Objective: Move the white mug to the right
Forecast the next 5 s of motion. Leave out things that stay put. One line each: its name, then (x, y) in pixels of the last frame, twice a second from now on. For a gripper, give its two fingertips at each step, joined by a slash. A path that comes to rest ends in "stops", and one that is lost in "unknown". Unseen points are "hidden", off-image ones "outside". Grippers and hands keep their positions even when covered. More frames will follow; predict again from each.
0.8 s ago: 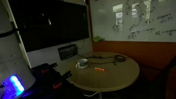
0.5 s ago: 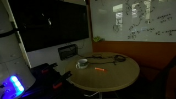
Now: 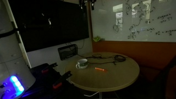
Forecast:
gripper: (93, 10)/(85, 12) (90, 34)/(82, 33) (89, 38)/(81, 37) (87, 44)/(79, 43) (88, 56)/(80, 55) (90, 62)/(83, 60) (88, 63)/(84, 62) (85, 64)/(85, 63) (85, 63)/(85, 63) (88, 63)/(87, 63) (90, 63)/(89, 63)

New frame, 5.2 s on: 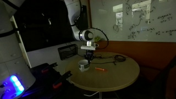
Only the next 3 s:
white mug with green pattern: (84, 65) (84, 67) (85, 69) stops
gripper: (90, 64)/(89, 63) (90, 65)/(89, 65) (91, 66)/(90, 66) (91, 66)/(90, 66) (94, 64)/(89, 64) (93, 57)/(85, 56) (92, 51)/(84, 51)

